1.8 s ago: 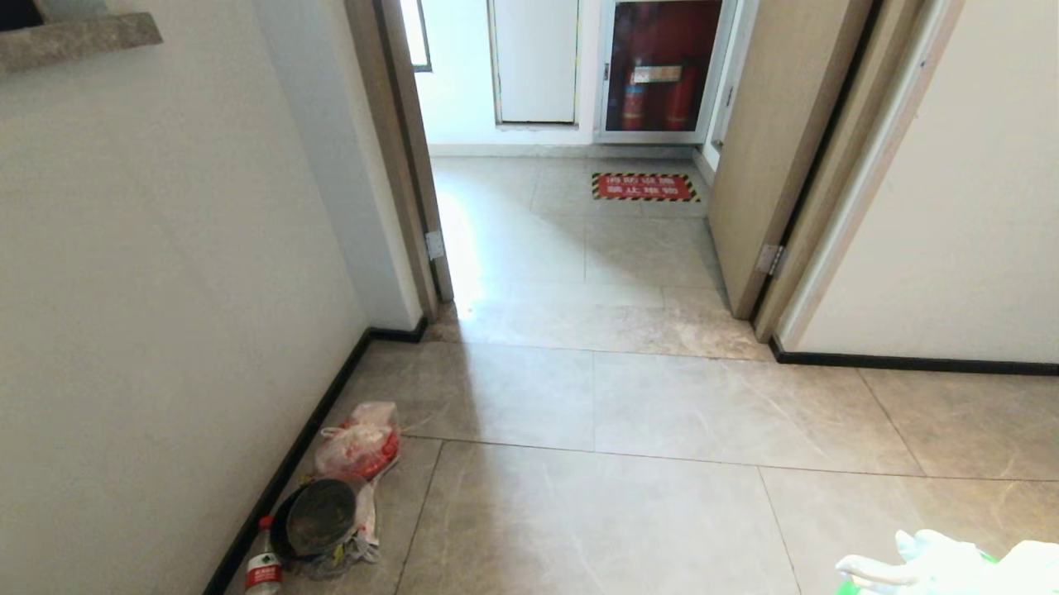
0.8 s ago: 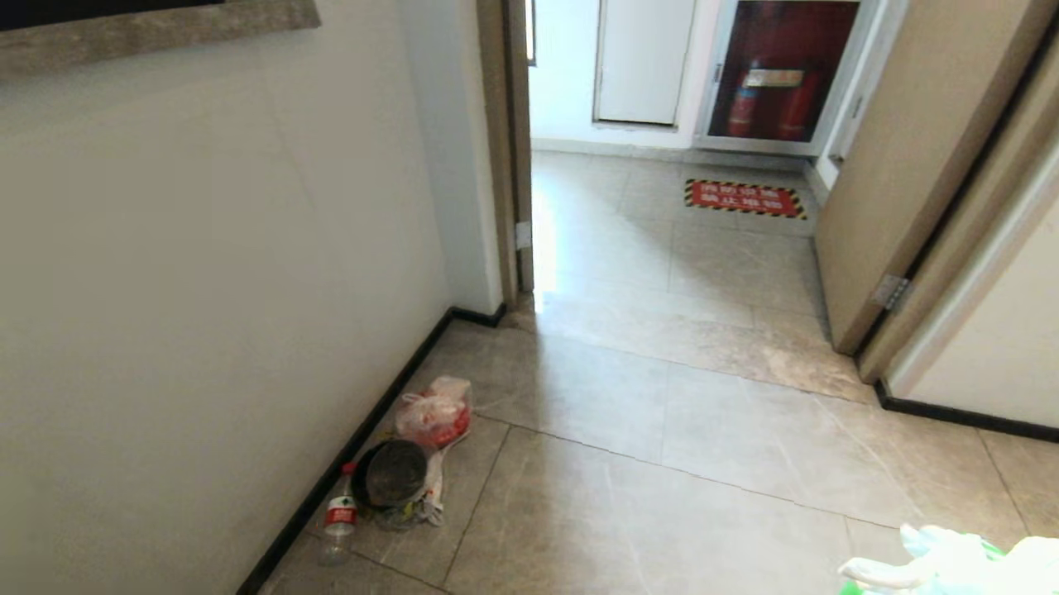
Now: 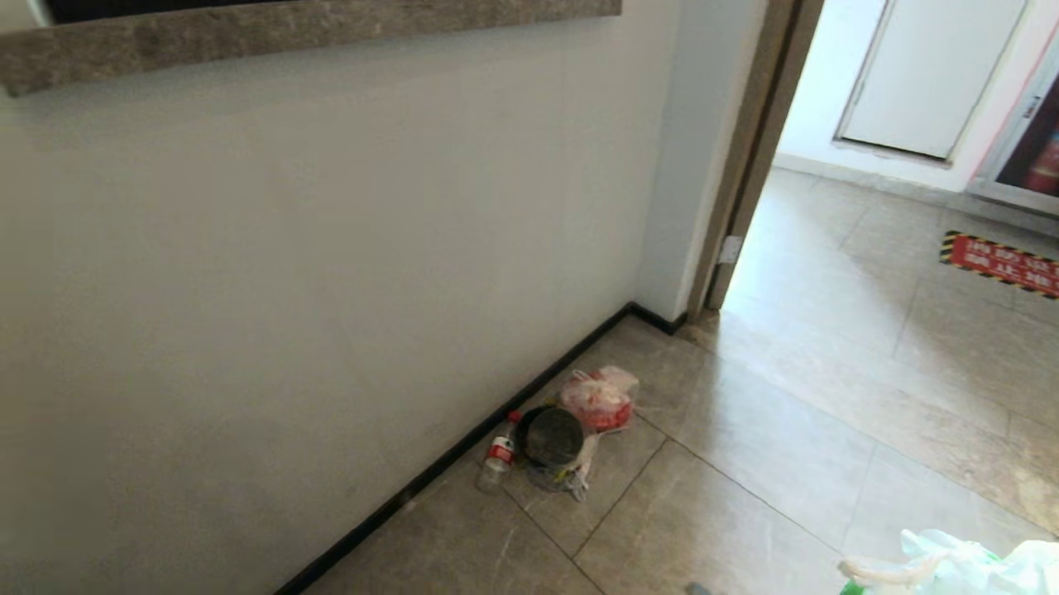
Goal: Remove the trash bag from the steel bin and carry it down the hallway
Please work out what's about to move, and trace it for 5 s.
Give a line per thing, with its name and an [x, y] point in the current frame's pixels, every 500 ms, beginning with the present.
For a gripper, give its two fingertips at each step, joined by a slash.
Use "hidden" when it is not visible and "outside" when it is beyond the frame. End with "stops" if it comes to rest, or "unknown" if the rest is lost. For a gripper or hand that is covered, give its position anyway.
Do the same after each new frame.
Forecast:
white trash bag with green print: [960, 575] [960, 575] [960, 575] [960, 576] [960, 577] [960, 576] [956, 574] [951, 572] [950, 567] [950, 560] [941, 552]

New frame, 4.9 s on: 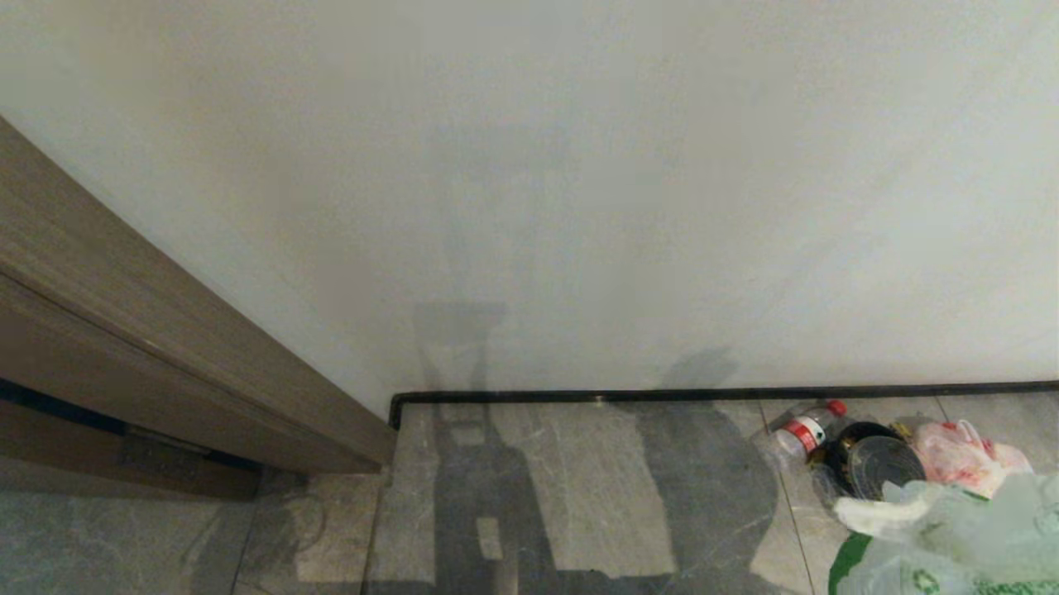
white trash bag with green print: [950, 554] [887, 543] [822, 534] [758, 515] [695, 495] [642, 484] [632, 481] [623, 470] [629, 467] [635, 464] [637, 463]
robot's right gripper: outside [916, 467]/[918, 466] [850, 513]/[852, 511] [778, 497]/[779, 495] [698, 470]/[700, 469] [647, 469]/[649, 468] [622, 472]/[631, 466] [608, 490]/[649, 460] [679, 472]/[716, 454] [859, 462]/[862, 462] outside

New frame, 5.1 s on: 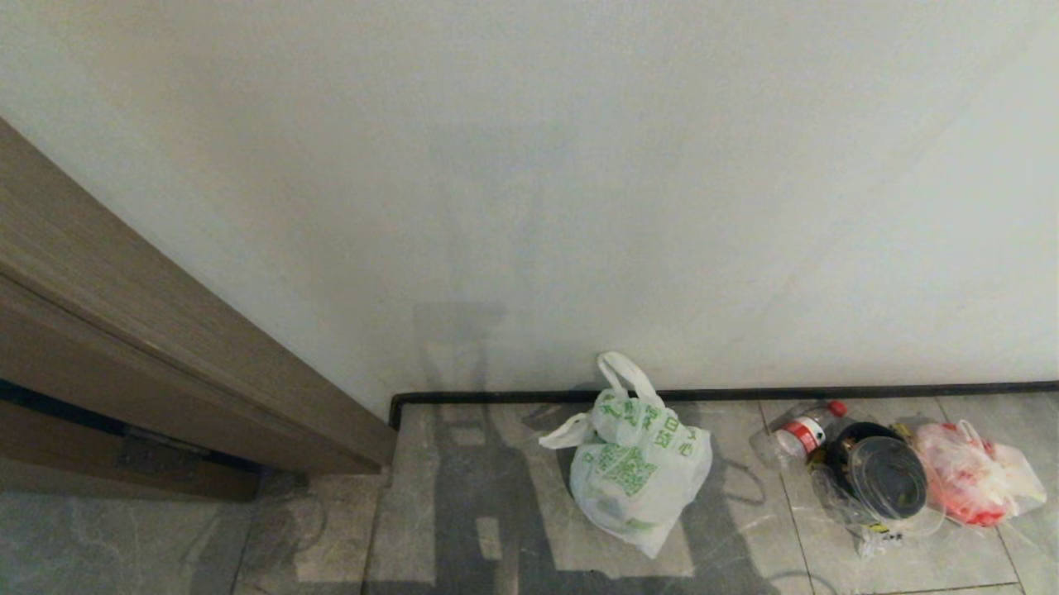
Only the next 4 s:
white trash bag with green print: [637, 463] [637, 463] [637, 463] [636, 467] [635, 478] [632, 499] [630, 516] [629, 528] [629, 531]

